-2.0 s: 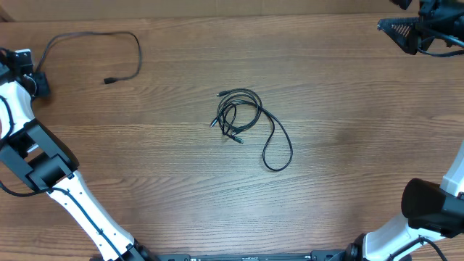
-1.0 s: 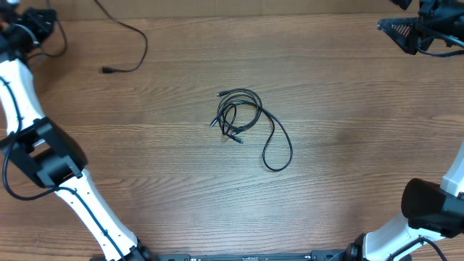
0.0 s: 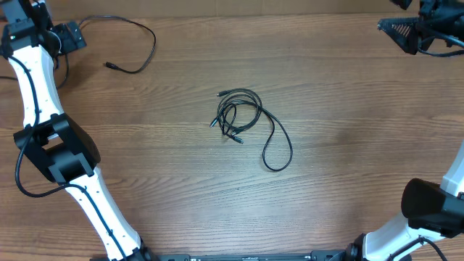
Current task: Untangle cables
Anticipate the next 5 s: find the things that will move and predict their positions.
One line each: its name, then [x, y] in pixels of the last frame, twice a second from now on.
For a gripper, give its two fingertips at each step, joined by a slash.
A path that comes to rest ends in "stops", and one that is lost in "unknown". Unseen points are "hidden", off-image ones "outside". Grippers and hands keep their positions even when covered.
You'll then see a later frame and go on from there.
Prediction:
robot's left gripper: [49, 50]/[79, 37] [50, 85]/[76, 68] [60, 79]/[71, 74] [63, 41]/[66, 39] [64, 69]/[86, 50] [35, 107]/[52, 81] [36, 113]/[50, 87] [46, 84]/[48, 81] [53, 71]/[66, 52] [90, 82]/[105, 55] [129, 44]/[161, 27]

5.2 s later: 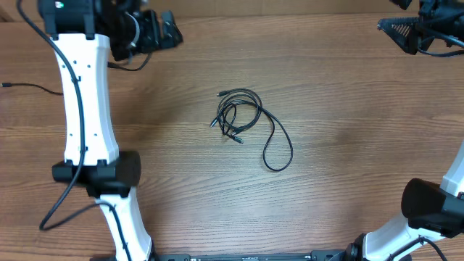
black cable with silver plugs: [255, 130] [255, 130] [255, 130] [260, 124] [262, 108] [238, 108] [217, 128] [209, 140] [204, 139] [199, 137] [196, 136]
robot's left gripper: [146, 53]/[182, 42] [194, 108]/[225, 109] [230, 127]/[247, 130] [236, 106]/[236, 106] [235, 28]/[235, 28] [181, 46]/[182, 46] [113, 68]/[115, 67] [134, 113]/[151, 106] [178, 130]/[214, 122] [163, 142]/[207, 134] [196, 155]/[229, 141]

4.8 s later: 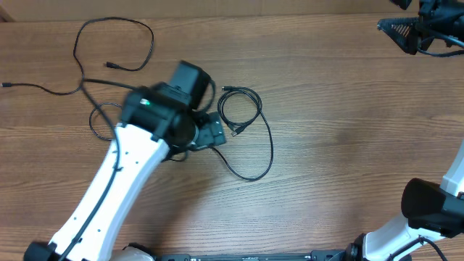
black cable with silver plugs: [196, 136] [196, 136] [196, 136] [205, 129] [217, 107] [217, 81] [233, 58] [225, 141] [207, 65] [156, 58] [190, 75]
thin black USB cable: [239, 108] [239, 108] [239, 108] [239, 108] [239, 108] [245, 110] [260, 115] [267, 124] [262, 127] [233, 119] [221, 120]
robot's left gripper: [177, 149]/[216, 136] [206, 164]/[235, 149] [216, 167]/[229, 160] [226, 150]/[226, 150] [231, 77]/[231, 77] [219, 36]/[219, 36] [231, 7]/[231, 7] [228, 84]/[228, 84] [175, 17]/[175, 17] outside outside

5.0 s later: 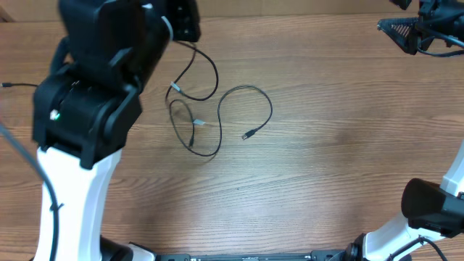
black cable with silver plugs: [190, 75] [206, 88] [210, 102] [161, 115] [109, 134] [42, 167] [62, 151] [60, 157] [57, 164] [52, 160] [51, 156]
thin black USB cable: [221, 120] [233, 121] [241, 123] stops
robot's left gripper: outside outside [164, 18]/[164, 18] outside outside outside [2, 99]/[2, 98] [17, 125]/[17, 125] outside outside [6, 145]/[6, 113]

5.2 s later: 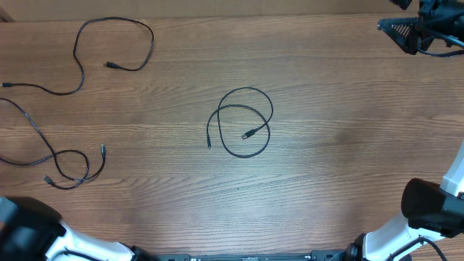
black cable with silver plugs: [51, 154] [51, 154] [51, 154] [51, 154] [51, 154] [51, 154] [53, 149] [57, 140] [61, 132] [56, 131] [56, 133]
robot's left gripper: outside [43, 160]/[56, 117] [118, 174]/[142, 143] [103, 183]/[130, 153] [108, 176]/[130, 145] [77, 179]/[94, 146] [73, 181]/[88, 156] [93, 143]/[94, 141] [98, 132]/[98, 132] [74, 123]/[74, 123] [64, 146]/[68, 132]

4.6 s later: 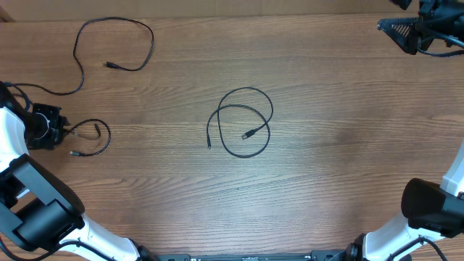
thin black USB cable: [241, 123] [241, 123] [241, 123] [241, 123] [241, 123] [241, 123] [241, 123] [244, 123] [244, 110] [245, 111] [247, 116]
robot's left gripper: [69, 131]/[70, 126] [65, 149]/[70, 134] [65, 157]/[75, 135] [92, 134]/[106, 108] [172, 113]/[198, 108] [207, 111]/[233, 115] [211, 111]/[221, 112] [219, 118]/[219, 118] [218, 84]/[219, 84] [223, 84]/[224, 84] [235, 104]/[238, 104]

